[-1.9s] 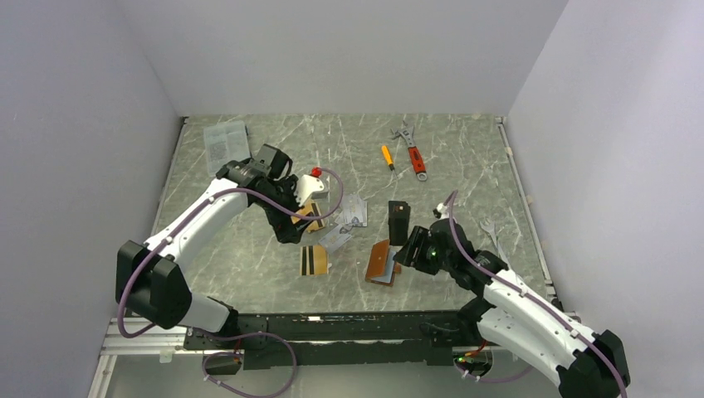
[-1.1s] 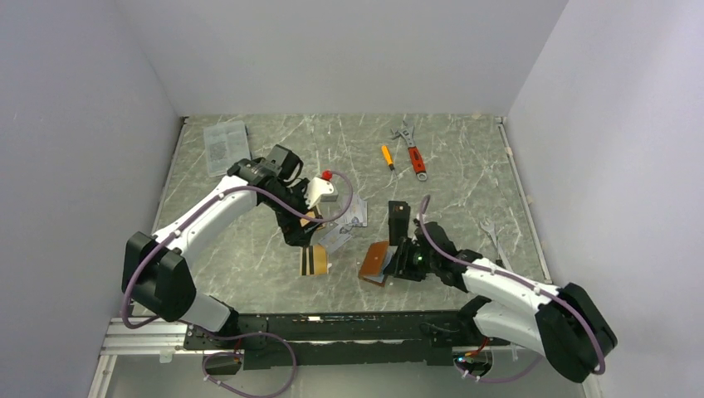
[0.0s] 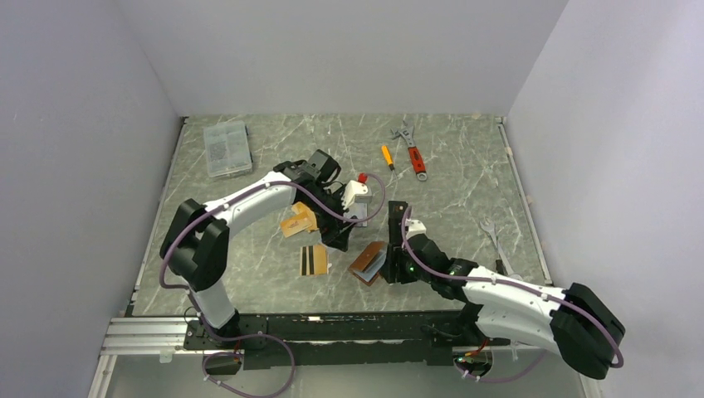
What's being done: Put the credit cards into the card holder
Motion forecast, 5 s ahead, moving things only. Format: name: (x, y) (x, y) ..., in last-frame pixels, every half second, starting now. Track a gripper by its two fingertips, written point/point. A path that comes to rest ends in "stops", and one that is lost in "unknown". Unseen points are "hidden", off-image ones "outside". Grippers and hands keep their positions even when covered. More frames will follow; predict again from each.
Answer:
brown leather card holder: (368, 263) (367, 264) (365, 264) (366, 266) (365, 266) (363, 264) (362, 265) (360, 260) (359, 259) stops
robot's left gripper: (343, 227)/(347, 249) (345, 225)/(351, 246) (345, 225)/(352, 244) (353, 238)/(360, 256) (360, 238)/(362, 257) (361, 245)/(364, 257) (360, 247)/(360, 247) (355, 237)/(355, 237) stops
robot's right gripper: (381, 271)/(395, 269) (374, 270)/(385, 266) (374, 269)/(378, 267) (375, 272)/(376, 272) (375, 276)/(375, 276) (368, 273)/(368, 273) (366, 281)/(366, 281) (367, 285)/(370, 283) (367, 282)/(381, 275) (358, 274)/(374, 266) (369, 274)/(382, 269)

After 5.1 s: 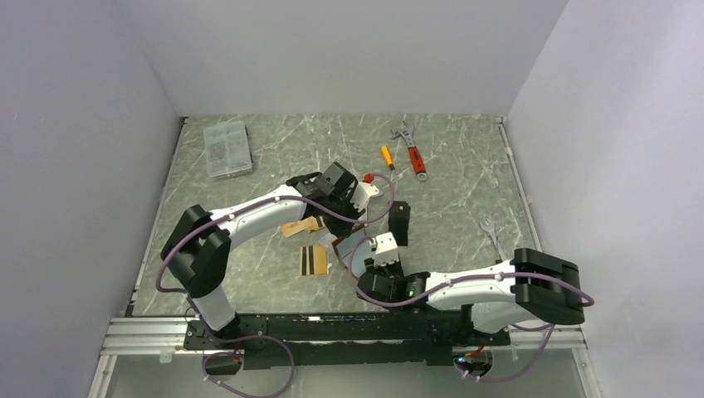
robot's left gripper: (349, 235)/(349, 235) (348, 237)/(348, 237) (339, 232)/(339, 232) (340, 234)/(340, 234) (341, 236)/(341, 236) (341, 235)/(341, 235) (341, 237)/(341, 237) (350, 243)/(350, 243) (371, 264)/(373, 265) (364, 258)/(378, 274) (363, 267)/(368, 282)
robot's right gripper: (374, 271)/(386, 267) (377, 263)/(394, 261) (375, 253)/(405, 255) (370, 262)/(394, 262) (357, 261)/(382, 258) (355, 259)/(377, 255) (376, 257)/(383, 257) (387, 257)/(388, 257) stops

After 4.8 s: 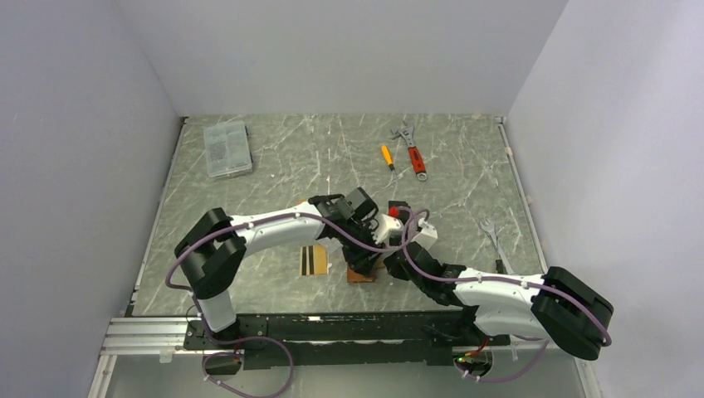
brown leather card holder: (362, 265) (362, 265) (366, 267) (370, 269) (371, 270) hidden hidden (377, 265) stops
robot's left gripper: (366, 266)/(369, 276) (356, 258)/(362, 279) (362, 253)/(367, 276) (360, 239)/(363, 268) (355, 240)/(356, 267) (365, 263)/(362, 285) (368, 281)/(368, 283) stops
robot's right gripper: (386, 259)/(387, 259) (387, 259)/(388, 260) (389, 257)/(389, 257) (393, 262)/(393, 262) (390, 258)/(391, 259) (393, 261)/(394, 261) (394, 263)/(394, 263) (395, 261)/(399, 263) (395, 258)/(405, 262) (389, 255)/(401, 260) (396, 257)/(400, 259)

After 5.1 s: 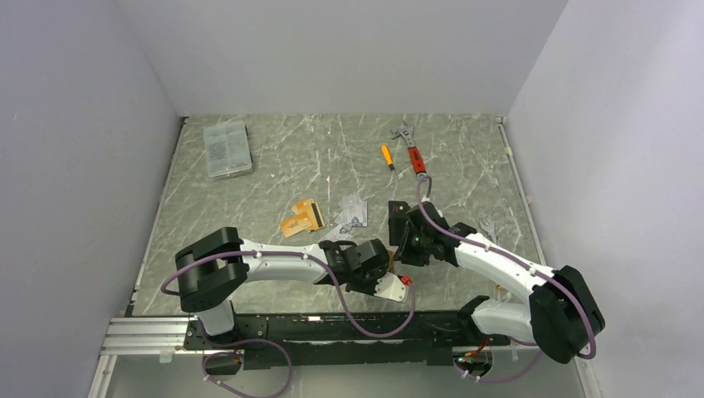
robot's right gripper: (395, 257)/(402, 260) (386, 255)/(396, 258) (395, 260)/(396, 260) (384, 256)/(397, 260) (388, 261)/(391, 261) (390, 263)/(391, 263) (394, 270)/(395, 270) (393, 272)/(398, 274) (398, 275)/(405, 276) (401, 275)/(406, 277) (398, 277)/(398, 277)

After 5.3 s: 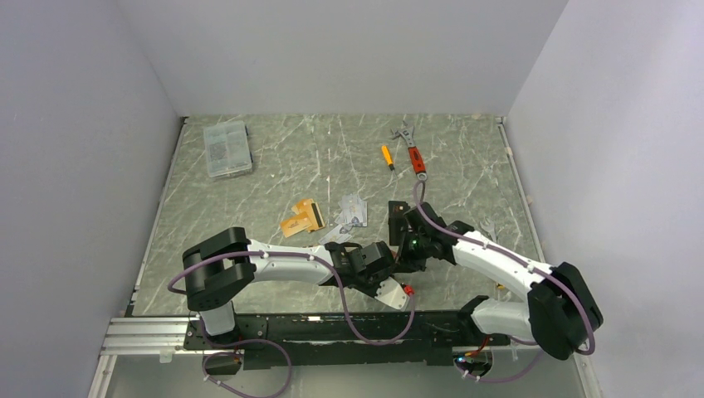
robot's left gripper: (372, 277)/(370, 281) (372, 278)/(370, 281) (372, 278)/(370, 281) (371, 278)/(370, 281) (371, 278)/(370, 281) (370, 275)/(369, 280) (359, 259)/(356, 269) (331, 207)/(335, 237) (277, 184)/(294, 210) (229, 175)/(258, 194) (214, 192)/(244, 199)
robot's right gripper: (391, 269)/(392, 269) (384, 263)/(384, 263) (381, 261)/(382, 261) (379, 260)/(380, 260) (379, 260)/(379, 260) (379, 261)/(379, 261) (380, 262)/(380, 262) (376, 262)/(376, 262) (372, 246)/(386, 251) (347, 180)/(376, 182) (457, 179)/(484, 198)

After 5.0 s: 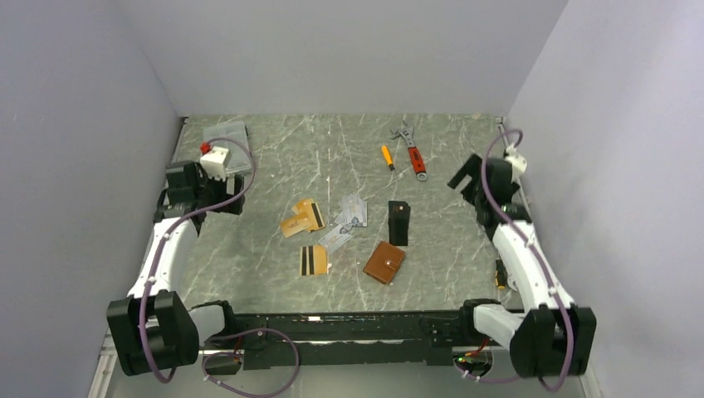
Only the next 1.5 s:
robot's left gripper: (214, 191)/(244, 198) (225, 193)/(252, 198) stops
robot's right gripper: (456, 178)/(483, 197) (484, 191)/(510, 211) (480, 194)/(506, 213) (458, 196)/(487, 206)

